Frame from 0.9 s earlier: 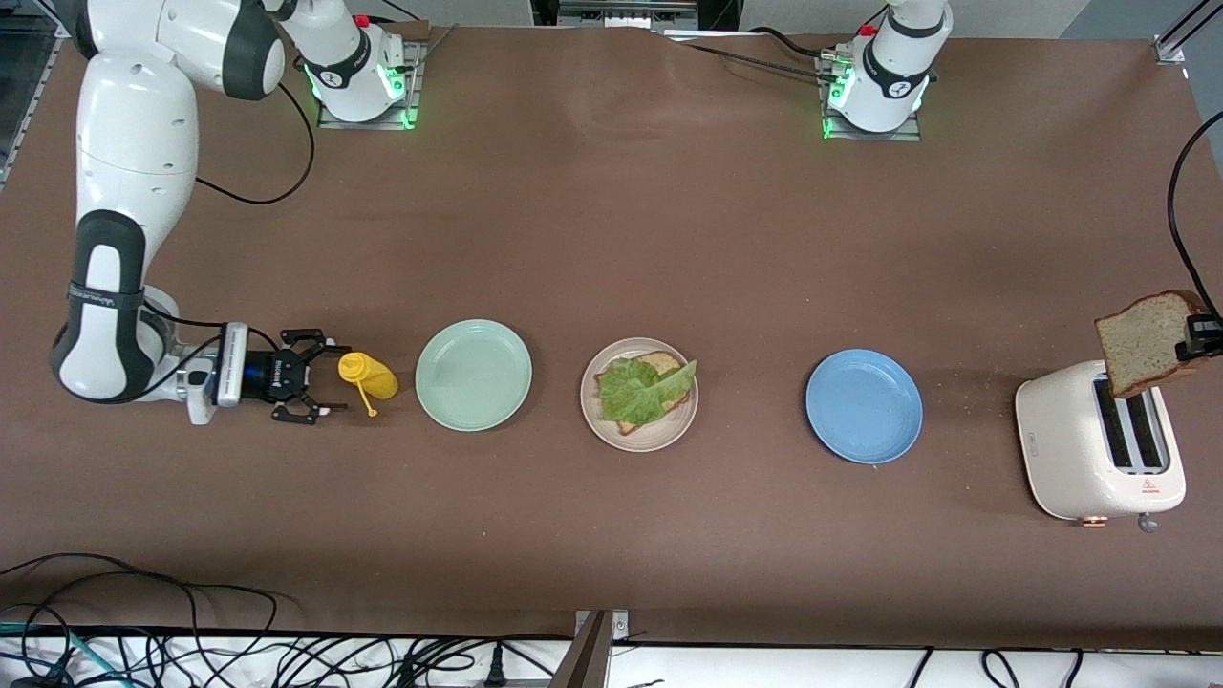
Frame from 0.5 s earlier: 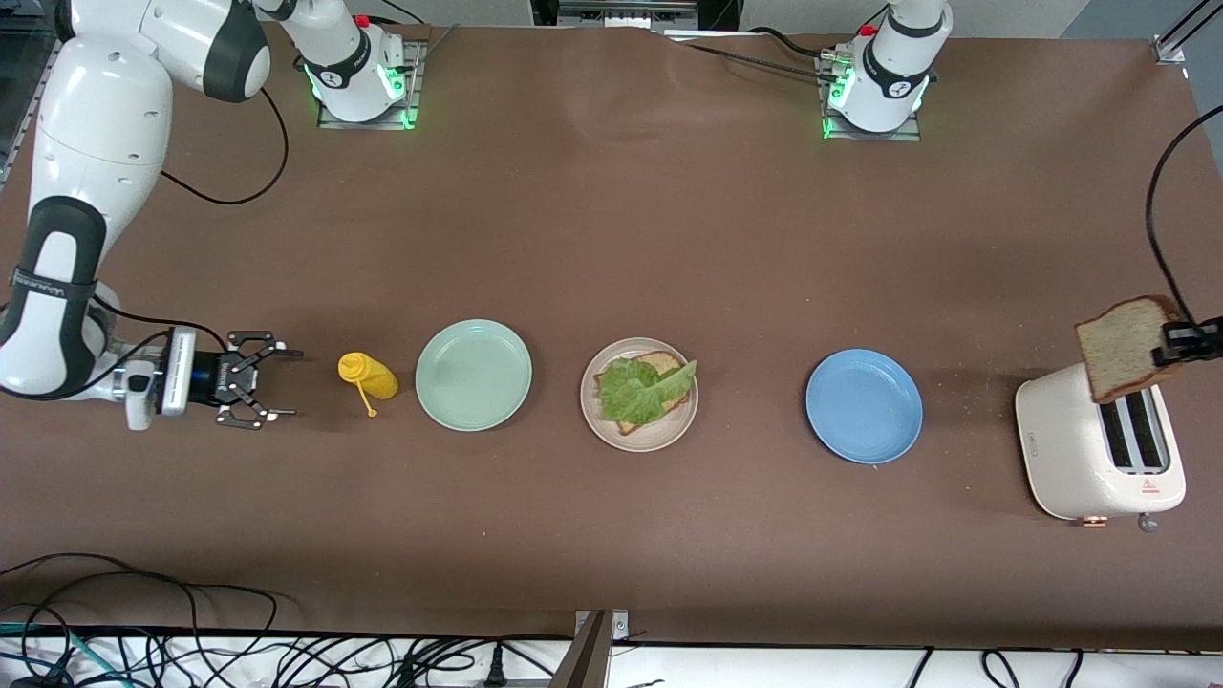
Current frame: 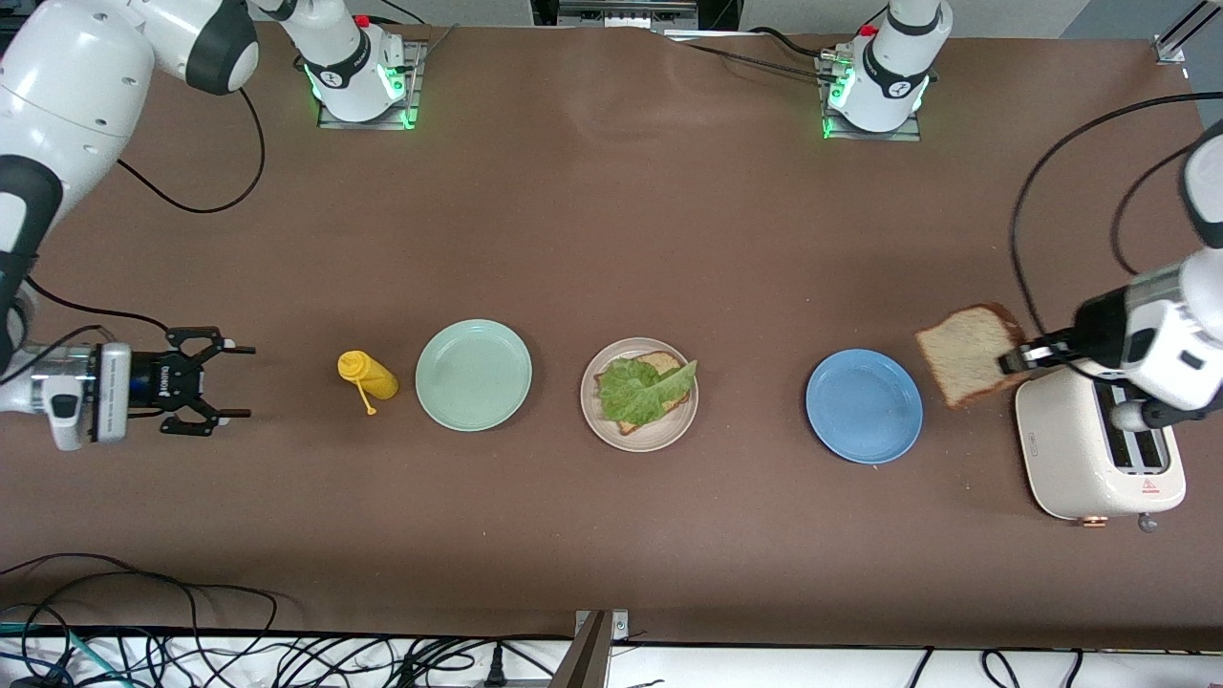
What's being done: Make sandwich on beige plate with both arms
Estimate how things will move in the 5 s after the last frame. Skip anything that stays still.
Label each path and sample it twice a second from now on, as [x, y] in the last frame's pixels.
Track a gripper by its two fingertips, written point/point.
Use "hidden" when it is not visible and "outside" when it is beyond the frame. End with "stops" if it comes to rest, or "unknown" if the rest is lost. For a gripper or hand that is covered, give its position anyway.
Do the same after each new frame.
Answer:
top bread slice: [971, 354] [798, 332] [680, 325] [655, 349] [630, 372] [626, 376] [662, 356] stops
robot's left gripper: [1005, 364]/[1011, 363] [820, 344]/[825, 341] [698, 339]/[702, 336] [638, 374]/[642, 371] [641, 386]/[645, 383] [645, 383]/[649, 380] [637, 391]/[665, 376] [636, 395]/[677, 373] [658, 399]/[699, 375] [754, 377]/[803, 354] [869, 348]/[932, 332]
robot's right gripper: [253, 410]/[258, 353] [261, 423]/[271, 367] [280, 434]/[298, 386] [299, 437]/[331, 396] [272, 384]/[327, 355] [244, 268]/[311, 270] [118, 248]/[189, 259] [123, 246]/[196, 254] [111, 232]/[186, 241] stops

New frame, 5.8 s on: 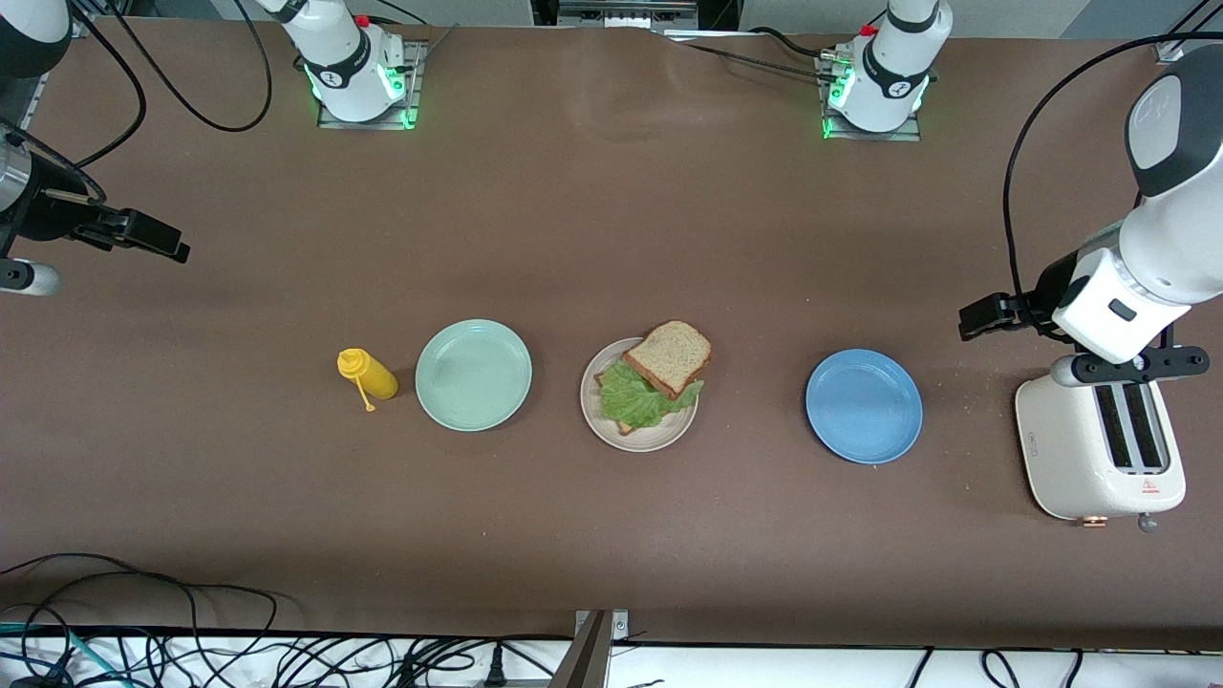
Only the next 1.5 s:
robot's left gripper: [964, 331]/[1034, 326] [977, 330]/[1049, 331] [993, 330]/[1069, 331] [993, 327]/[1069, 328]
robot's right gripper: [113, 244]/[182, 255] [105, 237]/[174, 249] [93, 234]/[163, 246] [84, 230]/[158, 241]

